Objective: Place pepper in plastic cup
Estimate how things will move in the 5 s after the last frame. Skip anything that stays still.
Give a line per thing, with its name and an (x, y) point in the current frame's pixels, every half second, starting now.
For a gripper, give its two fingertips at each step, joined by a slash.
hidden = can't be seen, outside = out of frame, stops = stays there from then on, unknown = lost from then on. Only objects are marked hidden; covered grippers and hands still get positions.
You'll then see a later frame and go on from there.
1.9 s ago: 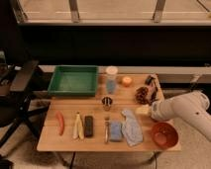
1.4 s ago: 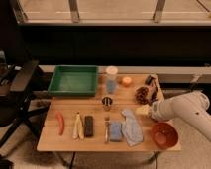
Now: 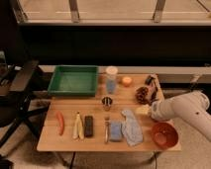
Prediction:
robot's right gripper: (153, 116)/(136, 113) (146, 113)/(130, 113) (131, 112)/(115, 117) (126, 113)/(110, 118) (120, 114)/(104, 120) (107, 113)/(92, 121) (94, 110)/(80, 120) (91, 110)/(77, 120) (90, 110)/(77, 121) (77, 112)/(64, 125) (74, 114)/(61, 128)

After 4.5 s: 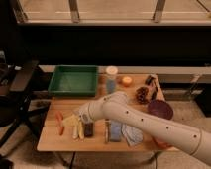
robot's right gripper: (77, 112)/(64, 125) (74, 114)/(61, 128) (68, 116)/(55, 131) (65, 116)/(51, 131) (64, 117)/(50, 131) (63, 117)/(49, 131) (63, 117)/(49, 130) (66, 115)/(54, 127) (67, 114)/(55, 125) (67, 114)/(55, 126) (65, 113)/(52, 125)

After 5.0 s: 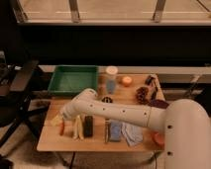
red chili pepper: (61, 123) (61, 123) (61, 124) (59, 126) (59, 127) (62, 126) (70, 124) (74, 123) (78, 119) (89, 115) (97, 114)
robot's right gripper: (65, 113)/(52, 125) (64, 114)/(52, 125) (65, 115)/(53, 126) (60, 121)/(54, 126) (57, 123)/(56, 124) (59, 121)/(58, 122) (68, 120)/(67, 120) (74, 118)/(73, 118) (77, 115)/(75, 116) (89, 109)/(88, 110) (98, 109)/(96, 109)

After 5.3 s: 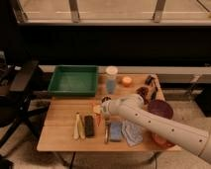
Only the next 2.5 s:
red chili pepper: (97, 114) (105, 112) (114, 109) (115, 107) (118, 102) (121, 100)
small metal cup: (107, 103) (107, 103) (119, 101) (120, 103) (119, 103) (118, 103)
robot's right gripper: (98, 109)/(97, 109) (103, 109)/(102, 109) (116, 107)/(114, 107) (116, 103)/(114, 103) (118, 99)/(116, 99) (123, 92)/(121, 92)

